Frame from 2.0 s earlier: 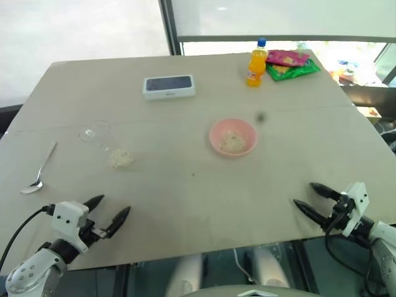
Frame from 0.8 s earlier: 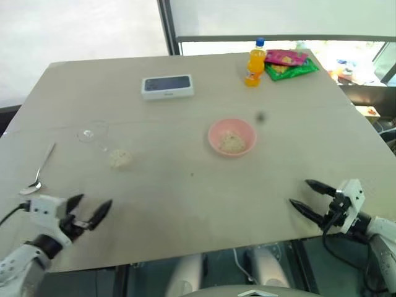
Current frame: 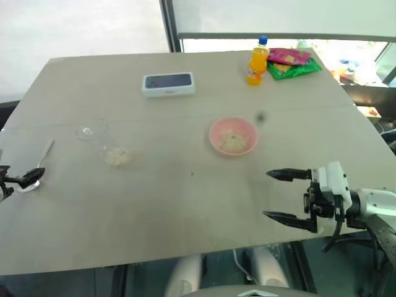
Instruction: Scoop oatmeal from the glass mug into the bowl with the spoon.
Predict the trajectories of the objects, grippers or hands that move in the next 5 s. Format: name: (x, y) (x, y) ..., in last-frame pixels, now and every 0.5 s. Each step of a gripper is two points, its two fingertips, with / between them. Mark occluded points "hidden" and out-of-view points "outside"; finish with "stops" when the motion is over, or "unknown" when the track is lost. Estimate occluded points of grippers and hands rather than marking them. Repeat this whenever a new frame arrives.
metal spoon: (37, 170) (37, 170) (33, 169) (23, 138) (55, 80) (157, 50) (210, 53) (217, 61) (219, 62) (249, 71) (279, 79)
glass mug with oatmeal: (104, 145) (104, 145) (104, 145) (104, 145) (102, 145) (99, 145) (94, 147) (93, 147) (93, 147) (91, 148) (90, 148)
pink bowl: (233, 137) (233, 137) (233, 137) (233, 137) (232, 137) (229, 135) (227, 135) stops
left gripper: (35, 170)/(45, 168) (41, 176)/(48, 176) (32, 177)/(34, 178) (25, 147)/(27, 149) (57, 91)/(59, 93) (151, 62)/(154, 65) (202, 61)/(204, 64) (207, 71)/(210, 74) (202, 61)/(212, 75) (115, 88)/(122, 95) (29, 115)/(32, 115)
right gripper: (266, 173)/(262, 212) (268, 164)/(262, 201) (272, 164)/(263, 198) (275, 159)/(267, 193) (269, 126)/(263, 155) (250, 54)/(251, 71) (225, 17)/(230, 32) (218, 14)/(225, 30) (230, 22)/(233, 29) (265, 36)/(267, 42) (301, 51)/(301, 56)

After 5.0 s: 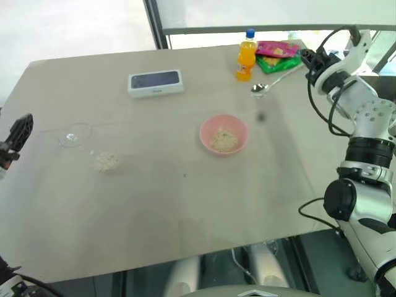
metal spoon: (279, 79) (282, 84) (284, 87) (287, 90) (274, 82) (257, 71) (229, 80) (206, 103) (197, 112) (209, 98) (219, 93)
glass mug with oatmeal: (90, 148) (91, 148) (94, 148) (96, 148) (121, 140) (150, 131) (174, 119) (186, 115) (191, 115) (193, 116) (195, 116)
pink bowl: (224, 135) (224, 135) (224, 135) (224, 135) (224, 135) (224, 135) (225, 135) (226, 135) (228, 135) (231, 135) (232, 135)
left gripper: (29, 115)/(32, 115) (40, 126)/(48, 127) (58, 129)/(73, 132) (75, 131)/(98, 137) (103, 124)/(119, 130) (135, 117)/(145, 122) (161, 104)/(168, 108) (172, 101)/(178, 105) (177, 100)/(183, 104) (181, 99)/(187, 102) (183, 98)/(188, 102)
right gripper: (301, 51)/(301, 56) (304, 56)/(305, 60) (308, 58)/(308, 63) (312, 61)/(312, 66) (297, 48)/(298, 53) (278, 31)/(280, 37) (237, 42)/(239, 47) (197, 76)/(199, 80) (184, 90)/(186, 93) (215, 68)/(217, 71) (235, 64)/(236, 67)

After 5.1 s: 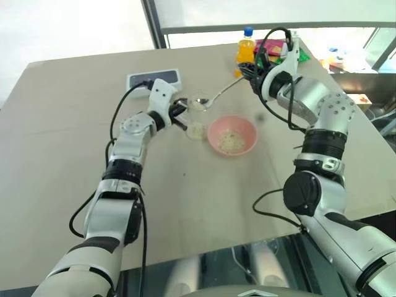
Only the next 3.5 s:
metal spoon: (220, 92) (223, 86) (246, 94) (249, 114) (235, 109) (216, 64) (201, 95) (200, 106)
left gripper: (183, 98)/(188, 102) (183, 100)/(189, 103) (178, 99)/(183, 103) (176, 99)/(182, 103) (176, 100)/(182, 104) (176, 105)/(182, 109) (177, 106)/(183, 110) (176, 106)/(186, 110)
right gripper: (238, 64)/(239, 67) (247, 59)/(248, 64) (270, 69)/(271, 73) (257, 83)/(258, 87) (229, 76)/(231, 79) (215, 14)/(217, 20) (190, 44)/(193, 49) (185, 47)/(187, 53)

